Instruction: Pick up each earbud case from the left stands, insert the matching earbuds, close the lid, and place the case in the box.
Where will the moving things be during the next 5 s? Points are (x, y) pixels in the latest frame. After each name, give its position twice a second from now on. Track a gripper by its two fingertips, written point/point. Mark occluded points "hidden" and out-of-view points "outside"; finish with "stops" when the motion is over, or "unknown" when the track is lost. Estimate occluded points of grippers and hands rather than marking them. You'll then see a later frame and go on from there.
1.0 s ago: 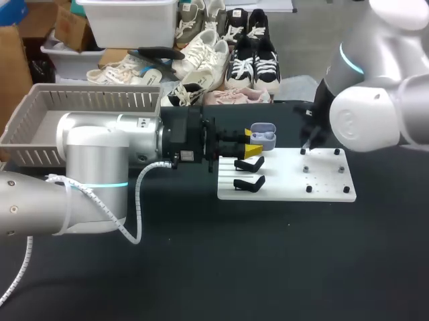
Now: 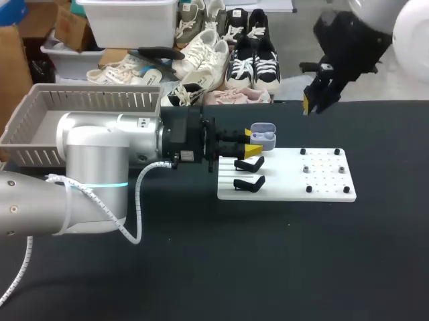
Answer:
lavender earbud: (308, 112) (294, 117) (279, 121) (262, 124) (252, 125) (257, 127) (261, 128) (263, 130) (261, 134) stops
robot's right gripper: (309, 110)/(316, 110) (294, 105)/(301, 104) (281, 118)/(288, 117) (254, 129)/(260, 126) (249, 129)/(255, 127) (254, 127)/(260, 125) (255, 128)/(262, 126) (258, 129)/(264, 127) (257, 133)/(263, 131) (257, 135)/(263, 133) (251, 138)/(263, 134)

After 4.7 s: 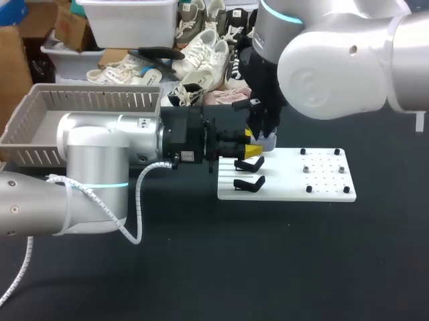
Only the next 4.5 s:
lavender earbud case: (263, 138) (263, 138) (263, 138) (263, 138) (263, 139) (259, 136) (219, 121) (156, 100) (125, 100) (128, 126)
robot's left gripper: (261, 139)/(261, 148) (260, 139)/(261, 148) (260, 139)/(261, 147) (260, 139)/(261, 147) (260, 139)/(261, 148) (260, 139)/(261, 147) (218, 116)/(220, 123) (151, 101)/(156, 107) (117, 101)/(124, 107) (114, 104)/(126, 111)
robot's right gripper: (257, 136)/(263, 134) (244, 138)/(267, 131) (245, 125)/(284, 115) (264, 111)/(306, 106) (264, 124)/(305, 120) (269, 121)/(312, 118) (281, 119)/(324, 111) stops

